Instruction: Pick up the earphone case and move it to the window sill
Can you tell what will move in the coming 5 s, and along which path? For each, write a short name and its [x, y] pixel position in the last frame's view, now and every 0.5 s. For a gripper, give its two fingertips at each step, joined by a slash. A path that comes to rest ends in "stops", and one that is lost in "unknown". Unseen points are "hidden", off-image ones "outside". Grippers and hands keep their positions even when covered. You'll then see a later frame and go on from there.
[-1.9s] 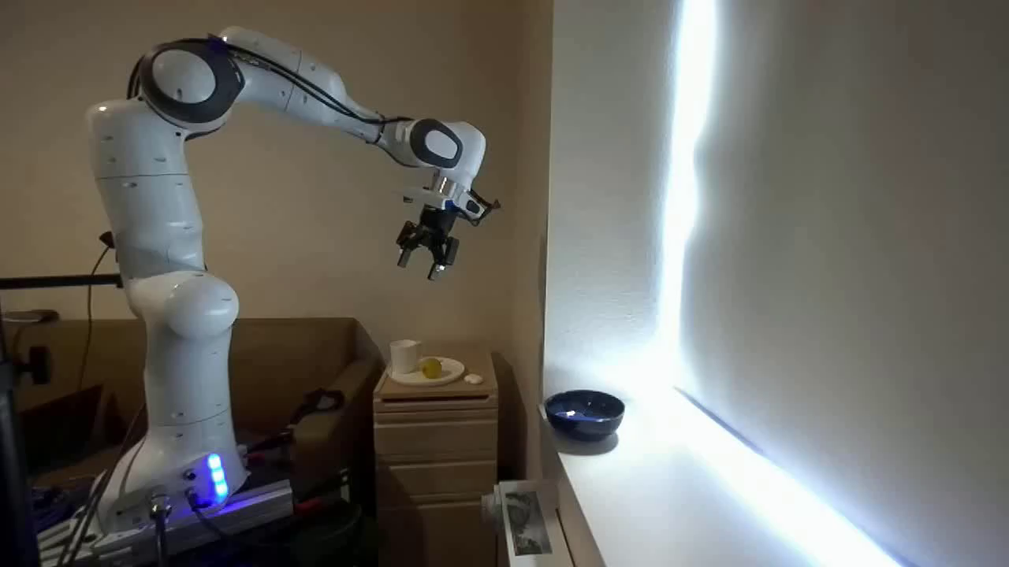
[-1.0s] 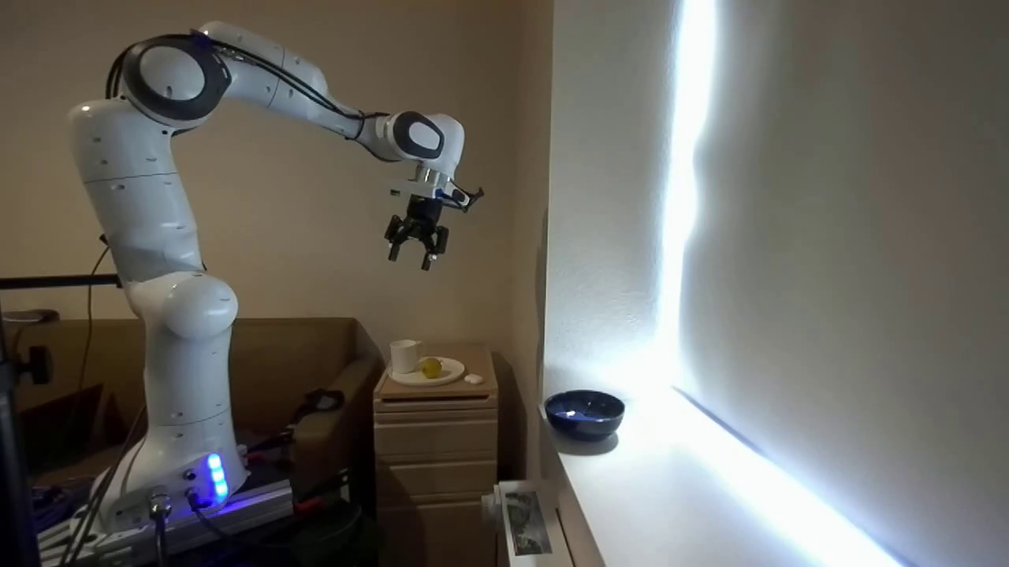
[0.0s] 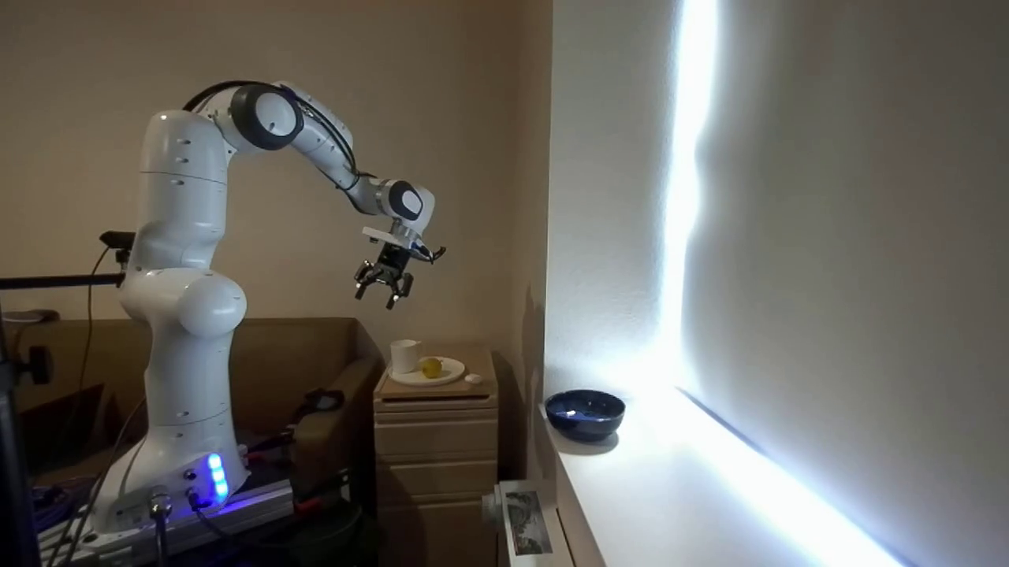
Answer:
gripper: [389, 309]/[360, 300] [397, 326]/[375, 316] [409, 334]/[394, 324] [421, 354]/[413, 346] [437, 365]/[436, 358] [439, 361]/[447, 353] [443, 363]/[456, 355] [455, 374]/[472, 364] [466, 381]/[484, 368] stops

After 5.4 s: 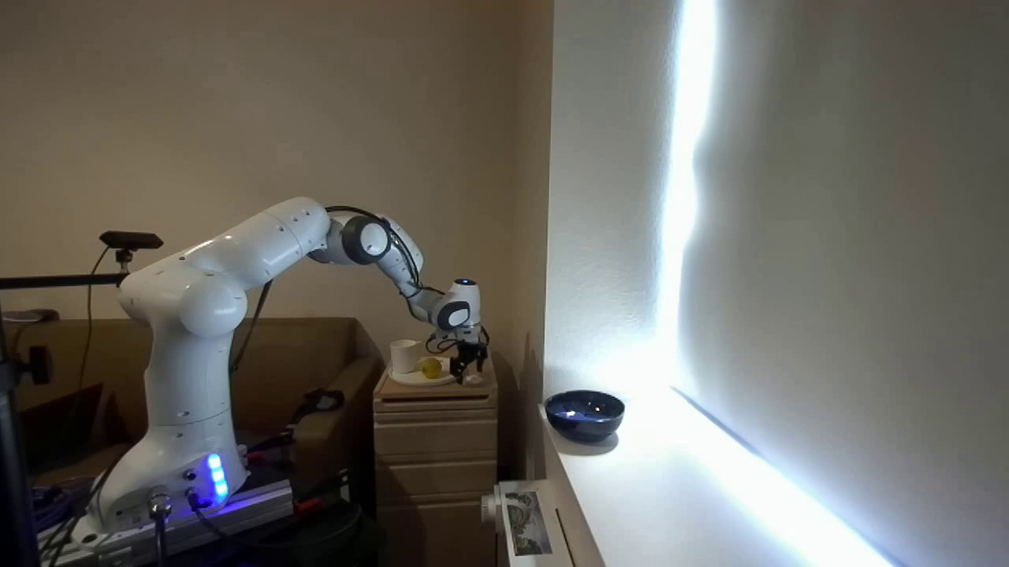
white earphone case: [473, 378] [473, 378] [473, 378] [470, 381] [476, 380] [466, 376] [455, 409] [451, 420] [483, 445] [509, 454] [534, 455]
gripper: [461, 384]/[479, 372] [463, 388]/[481, 376] [463, 388]/[479, 380] [463, 388]/[473, 384] [470, 385]/[479, 381] [460, 381]/[470, 377] [448, 408]/[463, 407] [443, 426]/[460, 424] [471, 446]/[490, 447] [514, 472]/[536, 476] [525, 459]/[545, 464]

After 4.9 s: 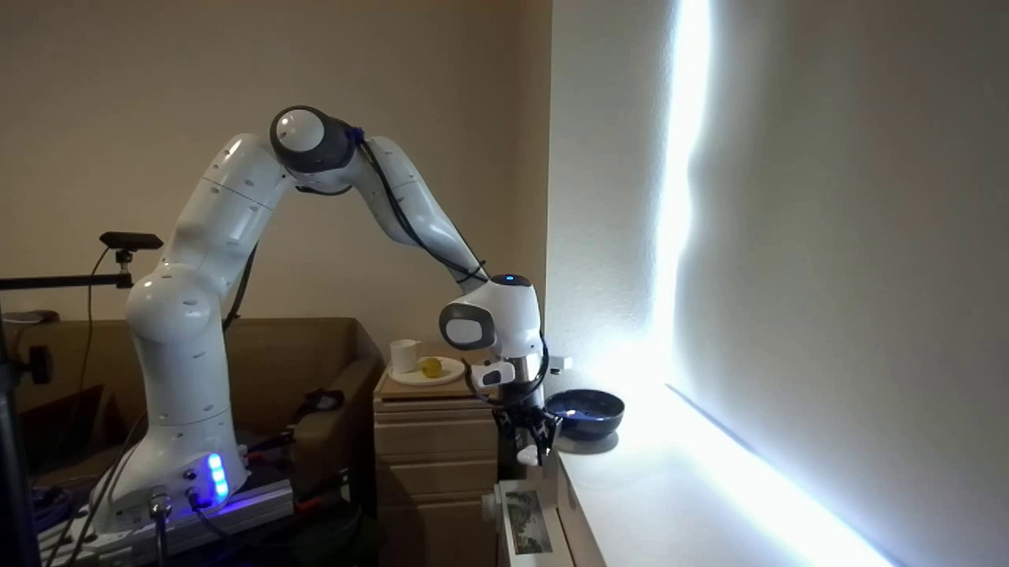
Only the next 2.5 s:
white earphone case: [528, 455] [572, 456] [596, 451] [606, 457] [609, 463] [610, 465]
gripper: [521, 459]/[542, 463] [567, 456]/[585, 467] [592, 449]/[607, 461] [602, 457]/[618, 466] [597, 459]/[628, 472] [601, 433]/[641, 447]

